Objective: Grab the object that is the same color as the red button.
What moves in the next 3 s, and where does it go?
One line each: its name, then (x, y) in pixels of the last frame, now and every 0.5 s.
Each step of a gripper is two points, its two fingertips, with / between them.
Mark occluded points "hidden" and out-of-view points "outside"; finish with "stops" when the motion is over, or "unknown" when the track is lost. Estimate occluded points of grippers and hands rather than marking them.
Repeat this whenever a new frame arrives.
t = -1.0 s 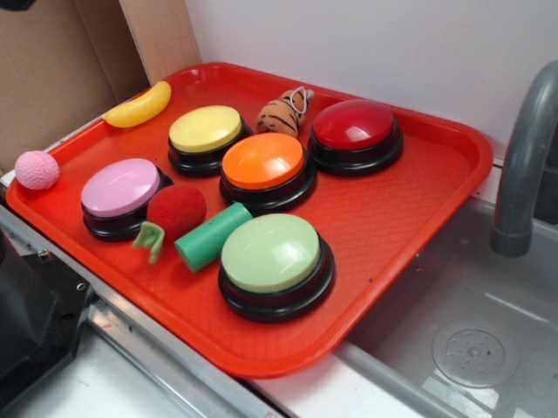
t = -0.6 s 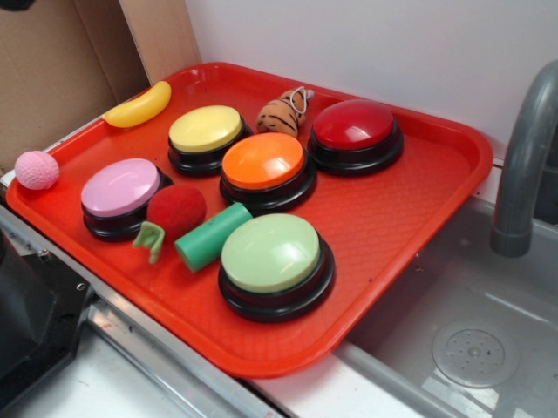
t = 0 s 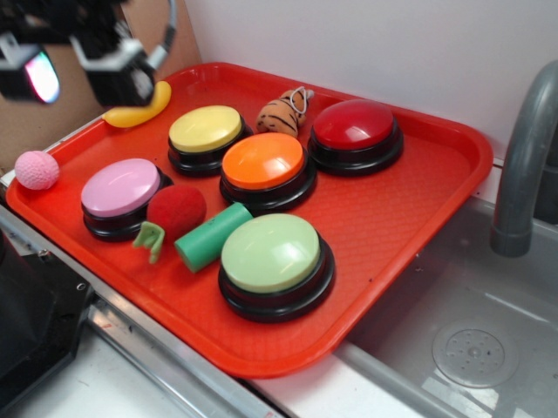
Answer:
red plush radish with green leaves: (172, 217) (172, 217) (174, 217) (174, 219) (173, 221) (170, 210) (160, 183)
robot's right gripper: (57, 109)/(132, 110) (113, 193)/(188, 175) (125, 227)/(195, 203) (134, 237)/(192, 209) (153, 236)/(185, 216) (158, 226)/(185, 213) (150, 150)/(177, 146)

